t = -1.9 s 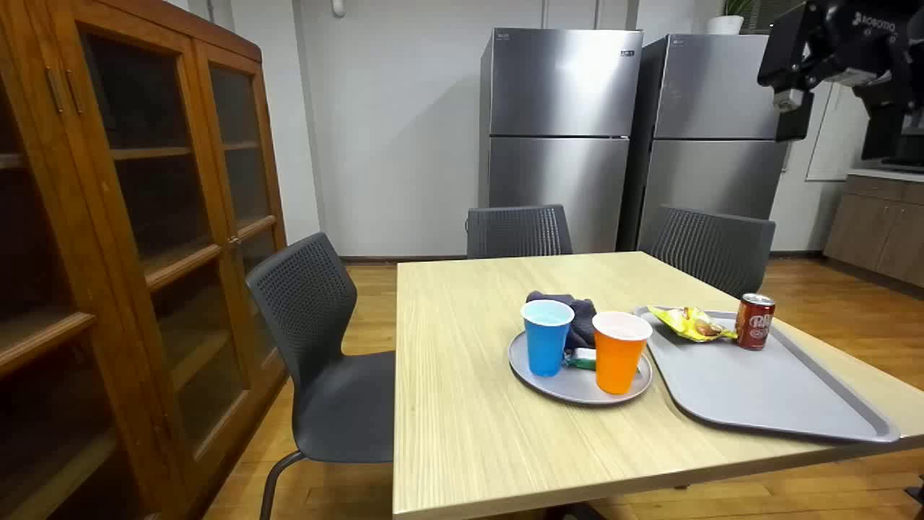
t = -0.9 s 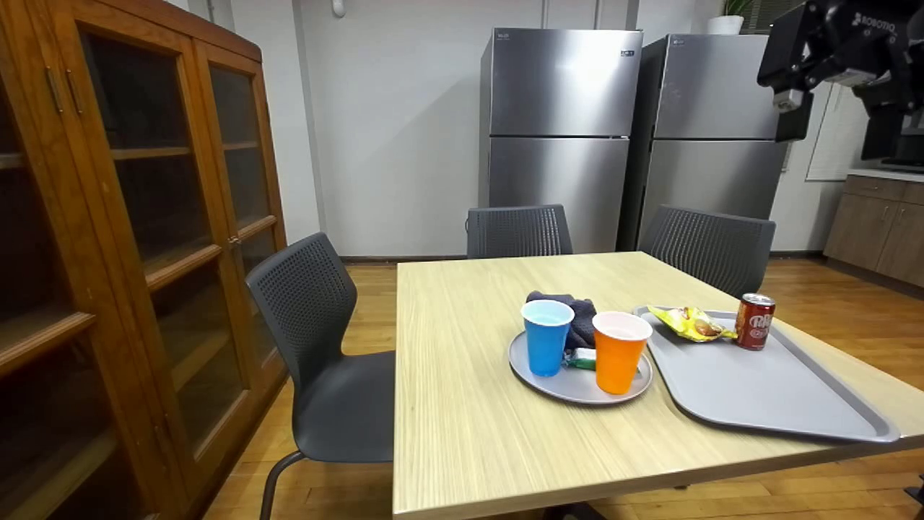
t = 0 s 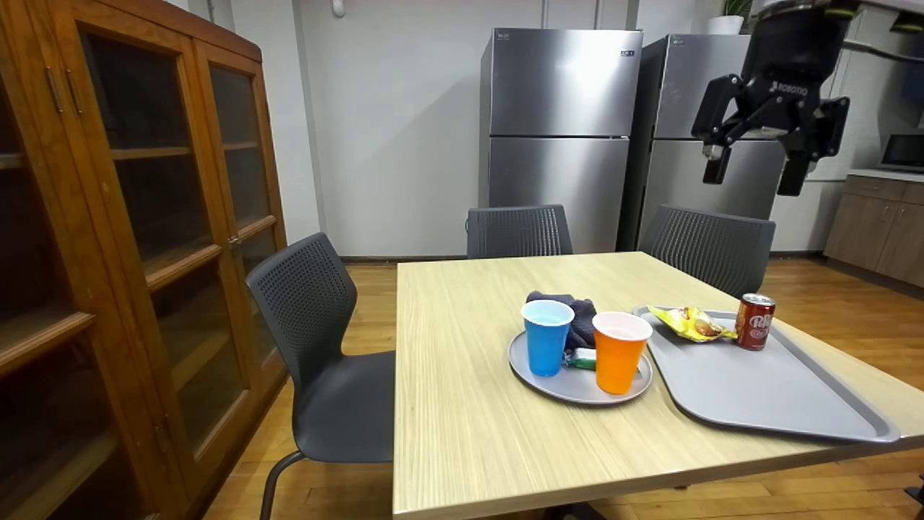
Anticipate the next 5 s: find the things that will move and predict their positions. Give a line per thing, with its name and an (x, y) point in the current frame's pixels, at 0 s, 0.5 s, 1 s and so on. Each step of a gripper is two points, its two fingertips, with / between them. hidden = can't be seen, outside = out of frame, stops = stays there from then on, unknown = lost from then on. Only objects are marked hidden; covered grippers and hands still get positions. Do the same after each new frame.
gripper: (782, 195)/(716, 185) (744, 225)/(683, 219) (719, 257)/(661, 253) (700, 279)/(644, 275) (688, 295)/(634, 292) (684, 315)/(631, 315) (676, 329)/(625, 331) (672, 336)/(621, 339) (660, 338)/(628, 339) (645, 336)/(641, 337) (643, 332)/(640, 332)

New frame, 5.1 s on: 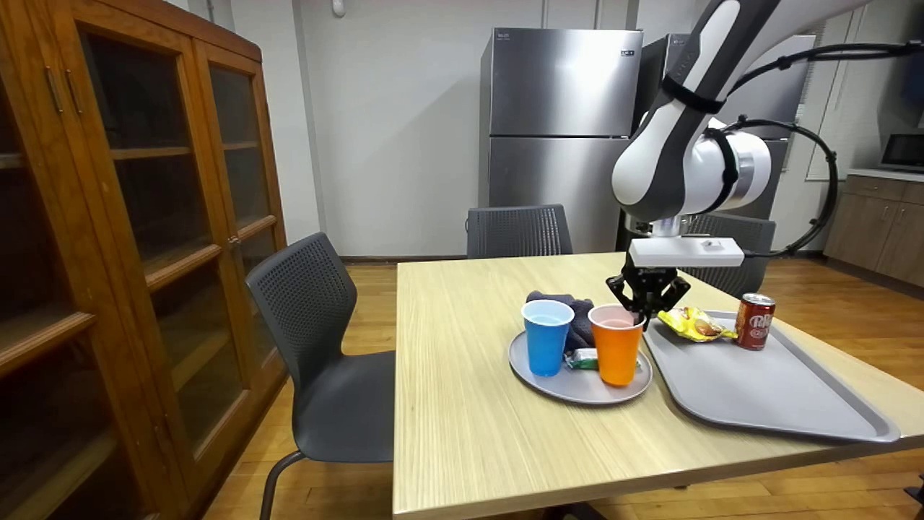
orange plastic cup: (616, 344) (611, 315) (630, 327) (650, 341) (670, 355) (673, 367) (672, 376) (661, 373) (655, 381) (656, 389) (658, 393)
gripper: (642, 330)/(639, 330) (637, 303)/(635, 303) (650, 300)/(647, 300) (676, 315)/(673, 315) (698, 337)/(695, 337) (701, 346)/(698, 346) (700, 356)/(697, 357) (686, 353)/(683, 353) (678, 361)/(676, 361) (676, 370)/(673, 370) (687, 366)/(663, 371)

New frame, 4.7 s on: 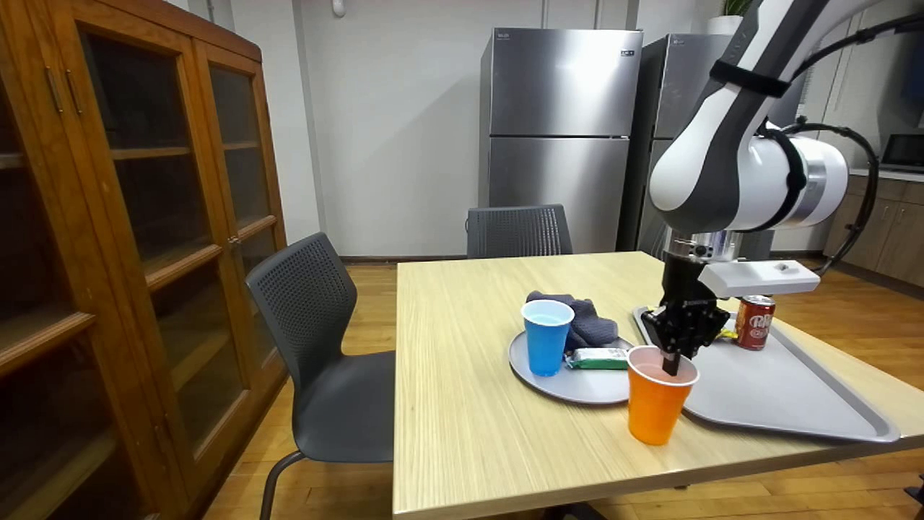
gripper: (680, 371)/(670, 373) (694, 356)/(659, 363) (704, 324)/(659, 332) (705, 298)/(660, 304) (705, 297)/(660, 303) (696, 296)/(648, 299) (662, 301)/(613, 303) (633, 309)/(581, 309) (622, 317)/(570, 314) (610, 315)/(559, 312) (598, 317)/(548, 312)

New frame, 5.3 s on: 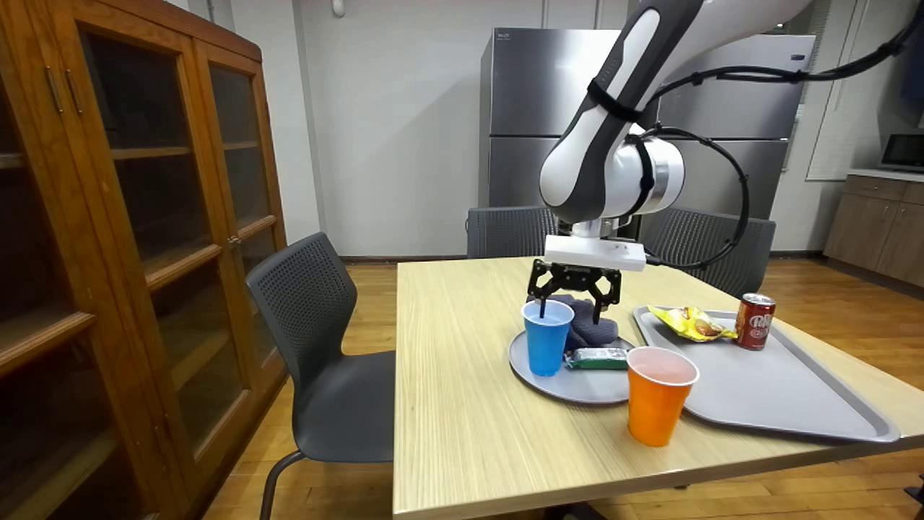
blue plastic cup: (546, 337) (546, 337) (546, 337) (542, 335) (536, 326) (529, 313) (531, 330) (534, 349) (537, 368) (537, 386) (537, 398)
gripper: (593, 321)/(544, 317) (592, 325)/(543, 322) (578, 327)/(552, 325) (566, 326)/(563, 326) (559, 317)/(557, 317) (553, 305)/(551, 304) (559, 308)/(557, 308) (565, 327)/(563, 327) (567, 353)/(564, 353) (568, 370)/(564, 370) (566, 380)/(563, 380)

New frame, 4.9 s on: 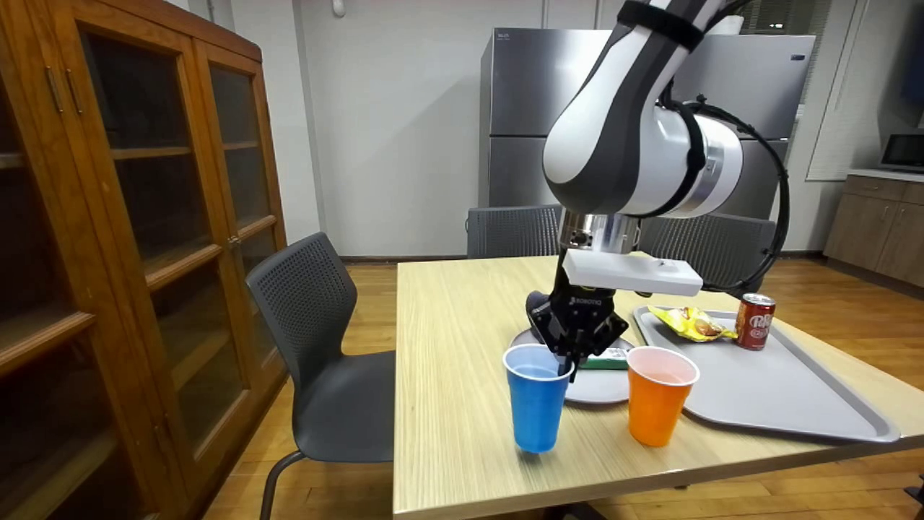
blue plastic cup: (537, 396) (536, 404) (537, 408) stops
gripper: (567, 378)/(564, 378) (566, 386)/(563, 386) (575, 387)/(554, 387) (592, 380)/(539, 380) (594, 366)/(535, 365) (595, 335)/(539, 331) (614, 308)/(559, 300) (618, 304)/(563, 296) (618, 304)/(563, 296) (618, 304)/(563, 296) (610, 295)/(560, 287)

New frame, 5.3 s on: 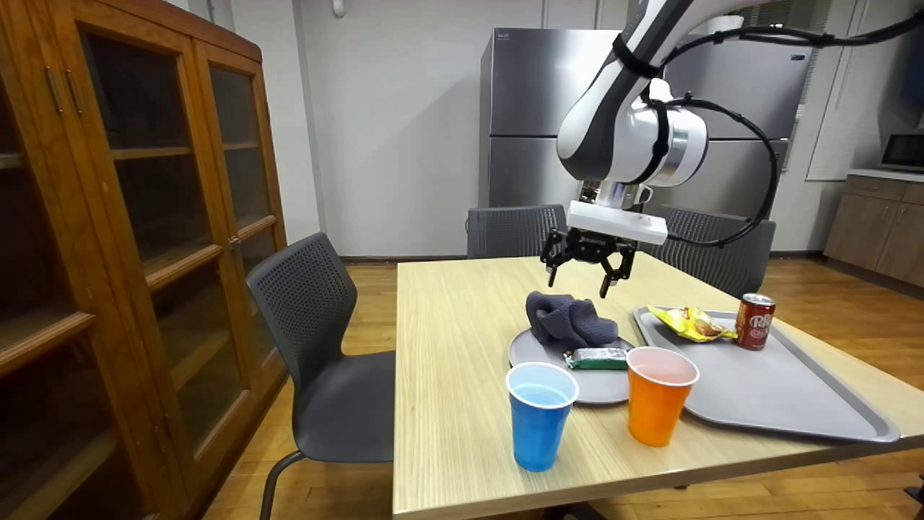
dark gray cloth: (569, 322) (569, 322) (569, 322) (569, 322) (569, 322) (569, 322) (568, 323) (567, 324) (567, 322) (565, 312) (562, 300)
gripper: (600, 295)/(552, 286) (586, 297)/(542, 289) (578, 301)/(536, 294) (578, 305)/(538, 299) (582, 313)/(541, 309) (586, 318)/(544, 314) (582, 320)/(548, 318) (569, 322)/(560, 321) (566, 322)/(563, 321) (567, 309)/(564, 308) (560, 282)/(556, 282)

